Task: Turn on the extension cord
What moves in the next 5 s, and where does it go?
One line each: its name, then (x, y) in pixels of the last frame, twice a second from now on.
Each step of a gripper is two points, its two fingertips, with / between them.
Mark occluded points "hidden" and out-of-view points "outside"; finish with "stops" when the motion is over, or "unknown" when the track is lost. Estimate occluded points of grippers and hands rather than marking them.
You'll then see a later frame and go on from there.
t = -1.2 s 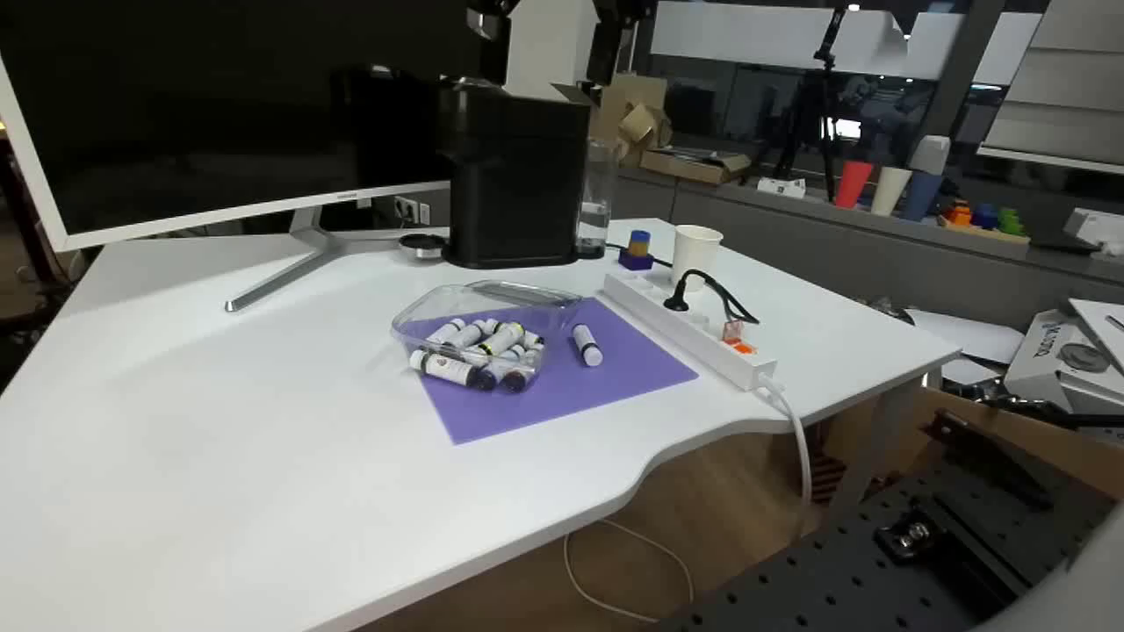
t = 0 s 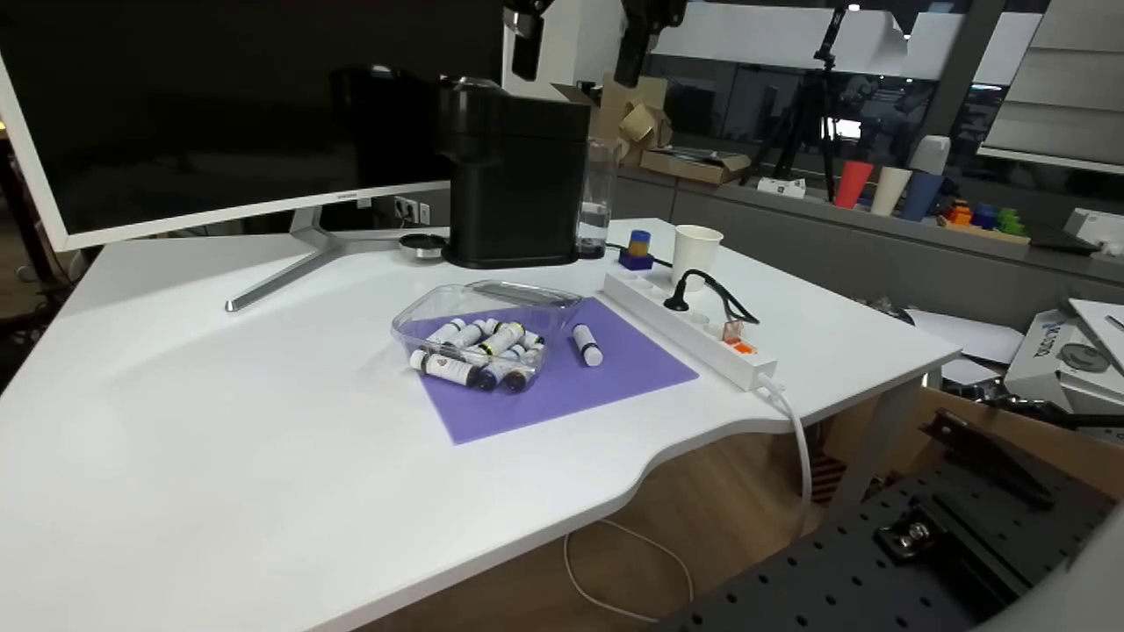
gripper: (620, 80)/(529, 73) (727, 100)/(656, 90) (753, 182)/(693, 183) (749, 227)/(692, 231) (759, 241)/(708, 249) (781, 281)/(750, 290) (763, 307)/(756, 310) (739, 321)/(739, 321) (741, 329)/(741, 330) stops

